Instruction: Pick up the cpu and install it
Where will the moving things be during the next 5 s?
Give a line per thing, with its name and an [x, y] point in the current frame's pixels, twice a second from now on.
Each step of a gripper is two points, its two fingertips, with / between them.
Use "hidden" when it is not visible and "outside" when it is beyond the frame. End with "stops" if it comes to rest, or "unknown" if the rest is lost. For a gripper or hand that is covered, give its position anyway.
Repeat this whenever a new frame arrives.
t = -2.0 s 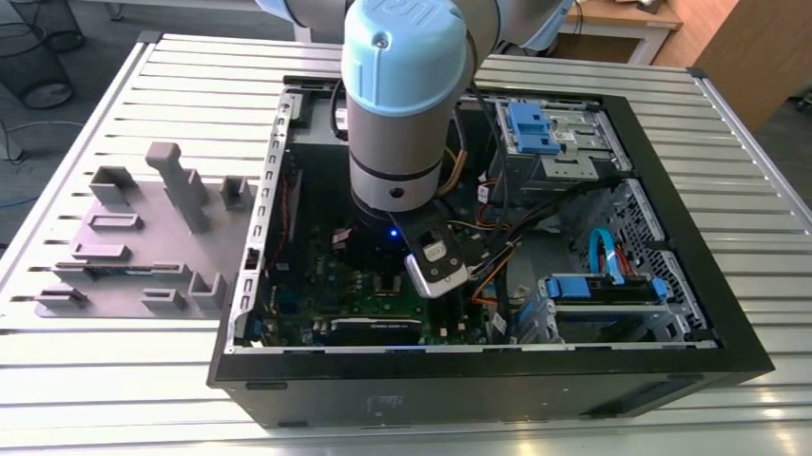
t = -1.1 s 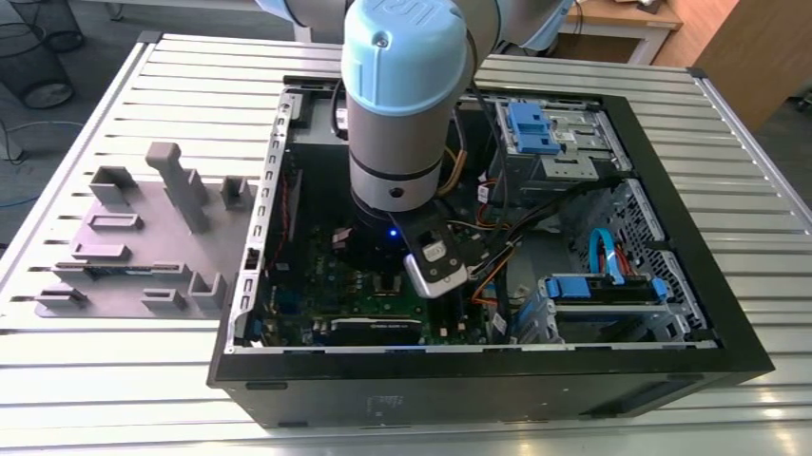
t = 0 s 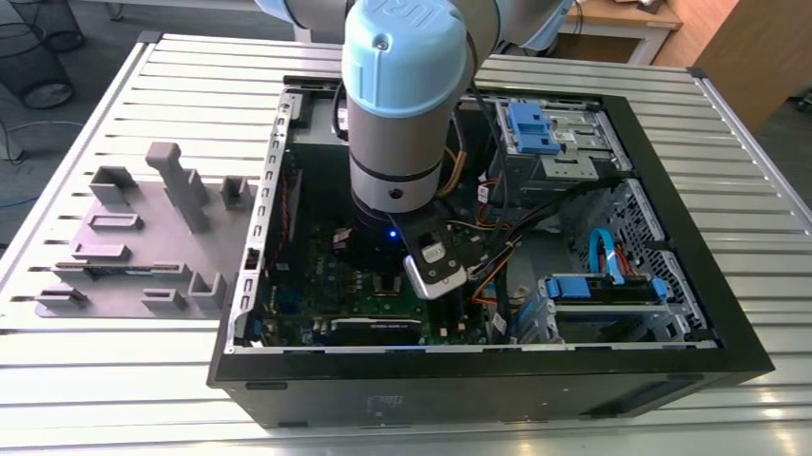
gripper: [394, 292]/[394, 292] [394, 292]/[394, 292] [394, 290]/[394, 290] [395, 286]/[394, 286] [395, 282]/[395, 282] stops

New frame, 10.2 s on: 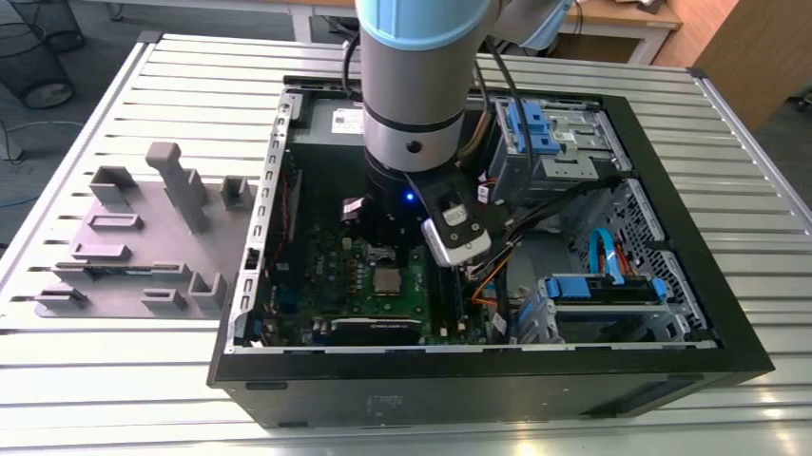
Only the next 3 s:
gripper: [407, 269]/[407, 269] [408, 266]/[408, 266] [413, 262]/[413, 262] [420, 258]/[420, 258] [426, 253]/[426, 253] [430, 247]/[430, 247] [430, 241]/[430, 241]

